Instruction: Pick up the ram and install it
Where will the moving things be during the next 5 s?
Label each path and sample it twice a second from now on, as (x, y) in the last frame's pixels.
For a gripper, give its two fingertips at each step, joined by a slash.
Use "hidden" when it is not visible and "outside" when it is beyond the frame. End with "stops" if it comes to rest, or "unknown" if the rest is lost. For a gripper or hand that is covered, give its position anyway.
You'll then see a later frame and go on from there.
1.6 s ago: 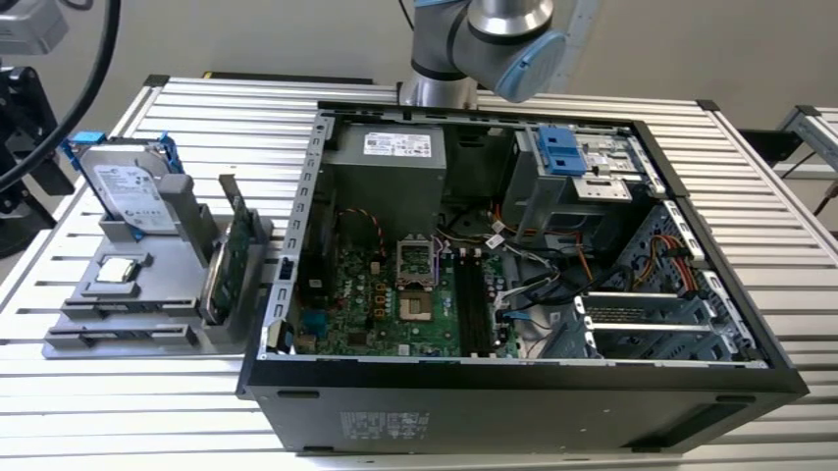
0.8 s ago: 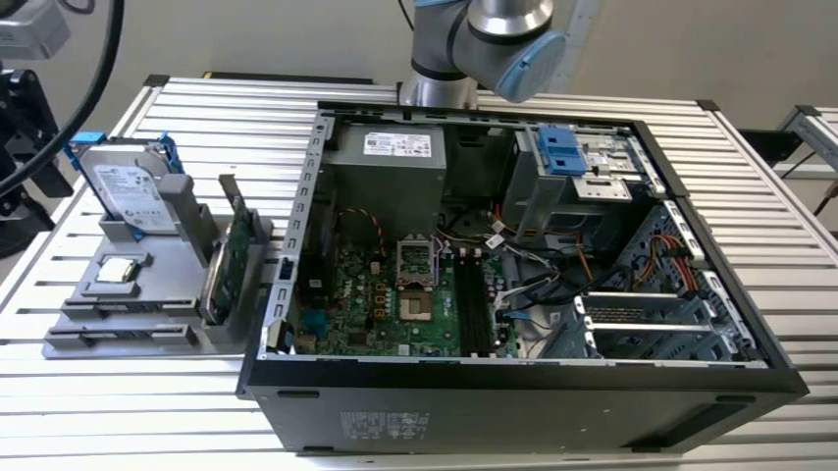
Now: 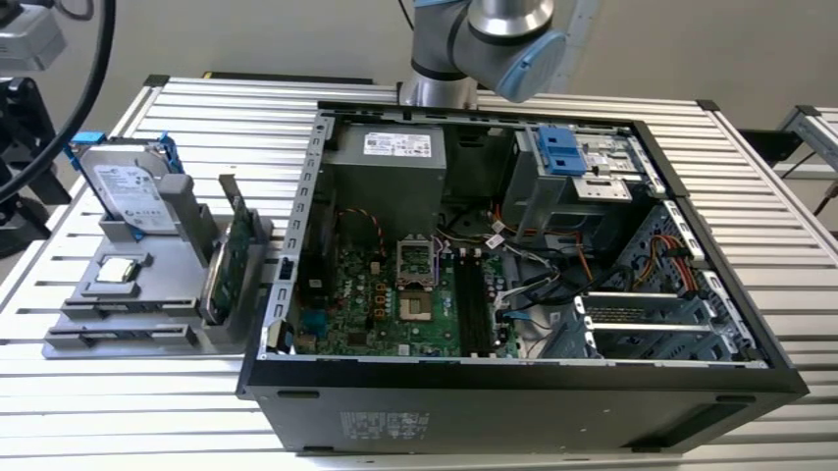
gripper: (20, 253)/(63, 180) (18, 260)/(62, 185) (19, 263)/(63, 188) (21, 266)/(64, 191) (22, 270)/(65, 194) (22, 274)/(65, 198) (22, 277)/(66, 200) stops

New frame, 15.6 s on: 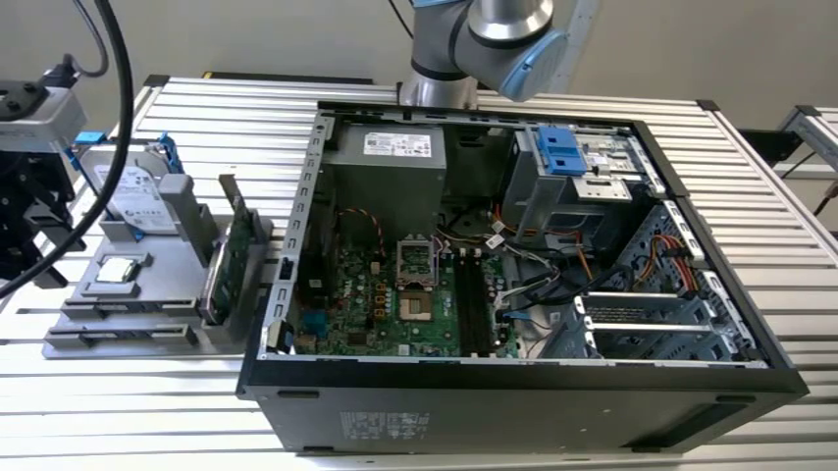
gripper: (40, 304)/(79, 227) (40, 304)/(79, 228) (41, 305)/(80, 229) (42, 306)/(81, 230) (45, 308)/(83, 233) (48, 311)/(86, 235) (49, 312)/(86, 236) (50, 313)/(87, 237) (51, 313)/(87, 238) (53, 316)/(90, 240) (56, 320)/(92, 245)

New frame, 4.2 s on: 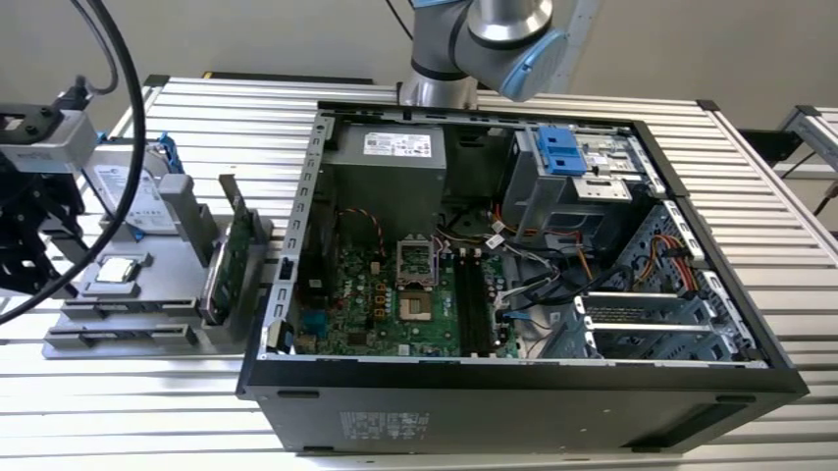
gripper: (51, 314)/(88, 239) (55, 317)/(91, 242) (57, 321)/(93, 246) (59, 323)/(95, 248) (60, 324)/(96, 249) (61, 325)/(96, 250) stops

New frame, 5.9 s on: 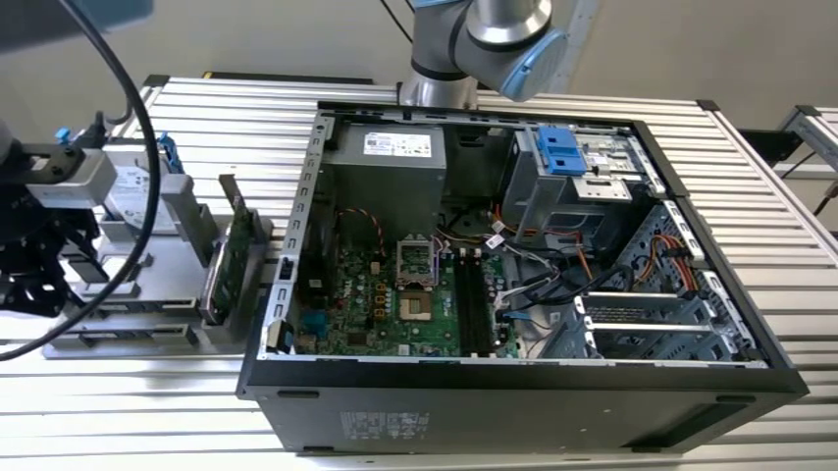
gripper: (69, 334)/(102, 260) (69, 336)/(103, 262) (70, 337)/(104, 263) (71, 337)/(104, 264) (72, 338)/(105, 264) (73, 339)/(105, 265) (74, 340)/(106, 266) (75, 343)/(107, 269) (75, 347)/(107, 273) stops

